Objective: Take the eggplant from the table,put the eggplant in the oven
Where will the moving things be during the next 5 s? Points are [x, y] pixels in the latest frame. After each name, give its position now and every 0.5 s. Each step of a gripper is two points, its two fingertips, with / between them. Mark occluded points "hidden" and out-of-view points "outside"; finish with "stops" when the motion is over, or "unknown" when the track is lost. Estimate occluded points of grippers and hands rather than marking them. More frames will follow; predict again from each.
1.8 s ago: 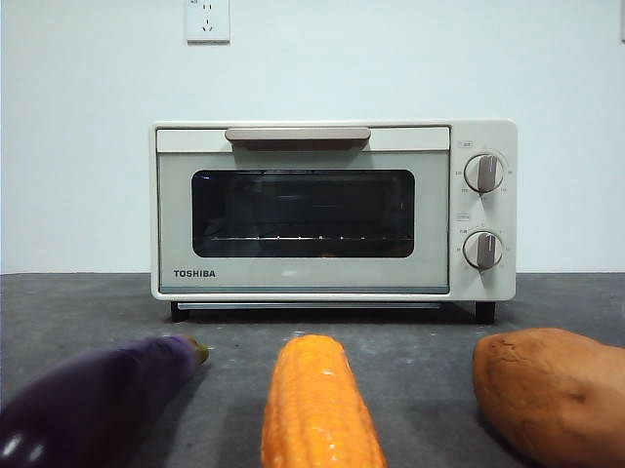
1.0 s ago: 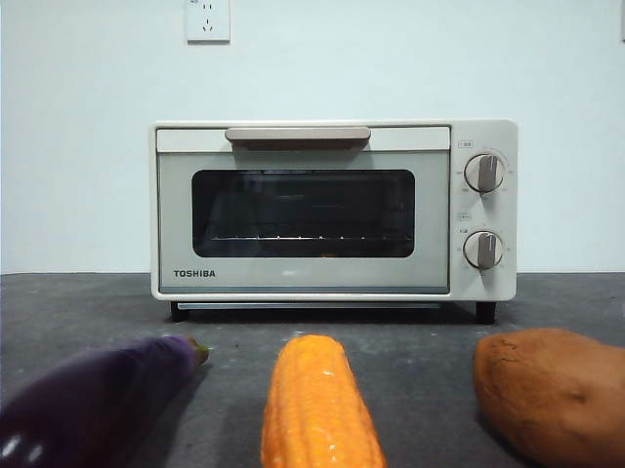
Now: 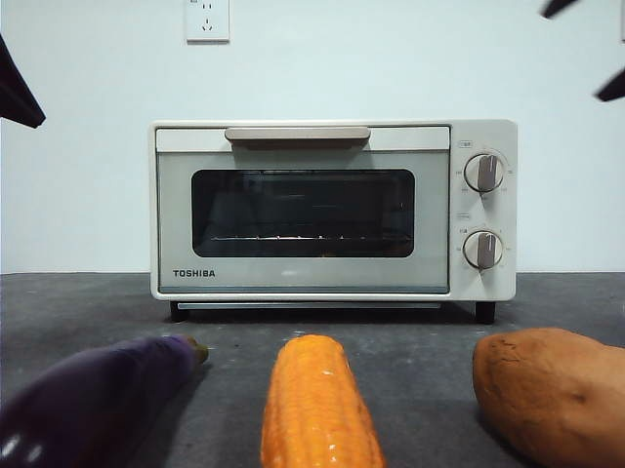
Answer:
purple eggplant: [98, 406] [98, 406] [99, 403] [132, 347] [212, 265] [338, 171] hidden hidden hidden hidden hidden
oven door with glass window: [304, 210] [304, 210] [304, 210] [304, 210] [304, 210] [304, 210] [304, 210] [304, 210] [302, 215] [298, 281] [295, 315]
left gripper: [36, 127]/[45, 118] [44, 123]/[52, 114] [35, 127]/[44, 118] [39, 128]/[47, 119] [44, 100]/[51, 92] [80, 46]/[87, 38] [188, 79]/[194, 72] [283, 120]/[289, 115] [294, 131]/[302, 126] [273, 117]/[284, 113] [204, 101]/[216, 97]
right gripper: [544, 16]/[598, 97] [337, 89]/[413, 165] [82, 217]/[207, 261] [70, 271]/[185, 276] [110, 286]/[200, 260] [226, 225]/[273, 195] outside outside outside outside outside

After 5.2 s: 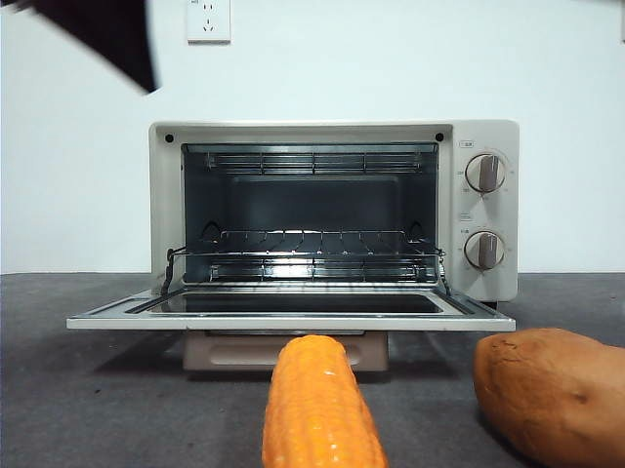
purple eggplant: hidden [318, 138] [337, 211] [339, 220] [344, 222] [344, 222] [344, 222] [344, 222] [348, 218] [347, 208] [345, 209]
oven door with glass window: [295, 313] [295, 313] [295, 313] [295, 313] [295, 313] [295, 313] [295, 313] [296, 312] [300, 300] [305, 242] [307, 210]
left gripper: [147, 93]/[157, 88] [29, 251]/[38, 242] [27, 255]/[37, 246] [29, 254]/[39, 245] [30, 257]/[40, 247] [43, 285]/[52, 276] [79, 351]/[88, 341] [101, 365]/[109, 355] [114, 348]/[123, 337] [146, 252]/[153, 243] [163, 145]/[167, 137]
right gripper: outside [262, 162]/[273, 146] [276, 228]/[273, 206] [276, 233]/[272, 211] [271, 213]/[261, 189] [244, 108]/[239, 97] outside outside outside outside outside

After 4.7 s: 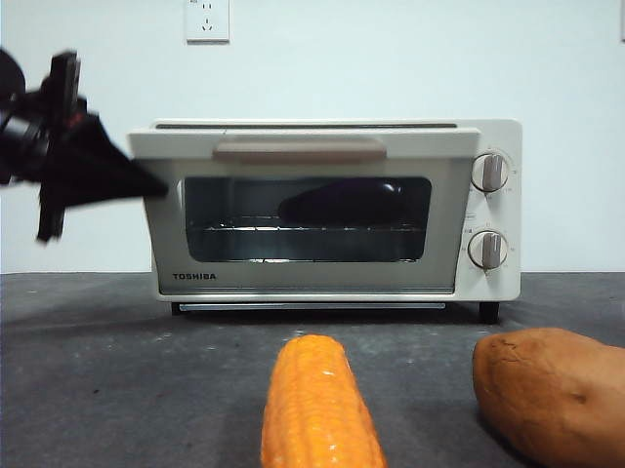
left gripper: [163, 196]/[168, 188] [163, 112]/[167, 105] [133, 103]/[140, 95] [51, 150]/[58, 141] outside outside outside outside outside outside outside
right gripper: outside outside [564, 113]/[553, 105] [589, 179]/[582, 169] [593, 193]/[586, 182] [595, 203]/[588, 192] [595, 203]/[588, 192] outside outside outside outside

